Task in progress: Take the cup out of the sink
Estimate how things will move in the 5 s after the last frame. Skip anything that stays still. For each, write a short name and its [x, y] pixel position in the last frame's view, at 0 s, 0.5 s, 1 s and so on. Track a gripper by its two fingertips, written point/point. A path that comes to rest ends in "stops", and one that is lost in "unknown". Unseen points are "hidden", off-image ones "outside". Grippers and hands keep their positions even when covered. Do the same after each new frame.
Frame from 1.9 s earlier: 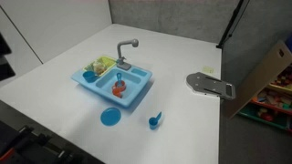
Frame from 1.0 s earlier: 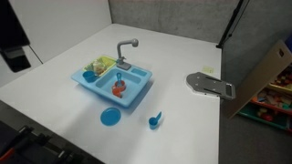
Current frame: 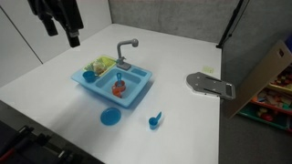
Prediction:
small orange cup: [117, 92] [117, 92] [117, 92] [117, 92] [117, 92] [117, 92] [117, 92] [117, 92] [117, 92] [116, 91] [115, 87]
gripper: [75, 48]/[55, 38] [96, 51]/[79, 43] [109, 59]/[94, 51] [113, 72]/[100, 64] [117, 85]/[104, 77] [120, 92]/[109, 84] [121, 91]/[111, 83] [120, 94]/[110, 86] [122, 96]/[112, 88] [120, 94]/[115, 91] [117, 86]/[112, 82]

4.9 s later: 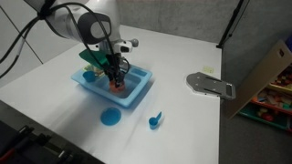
small orange cup: [115, 86] [117, 91] [119, 95] [123, 101] [134, 113] [141, 117] [141, 116] [139, 119] [137, 122] [136, 126] [137, 127]
gripper: [117, 87]/[112, 84] [113, 80]/[107, 76] [115, 90]/[110, 84] [127, 104]/[122, 96] [138, 117]/[134, 109] [144, 121]/[140, 113] [143, 119]/[139, 111] [141, 119]/[137, 111] [141, 123]/[137, 116] [139, 129]/[136, 122] [139, 132]/[136, 124]

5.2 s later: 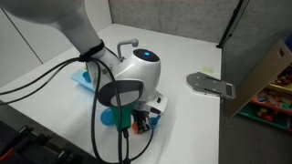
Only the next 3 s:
gripper: [140, 132]/[136, 124] [144, 129]/[136, 112] [140, 114]/[130, 99] [128, 94]/[115, 83] [112, 80]/[99, 73] [93, 72]/[80, 66] [66, 53]/[52, 46]

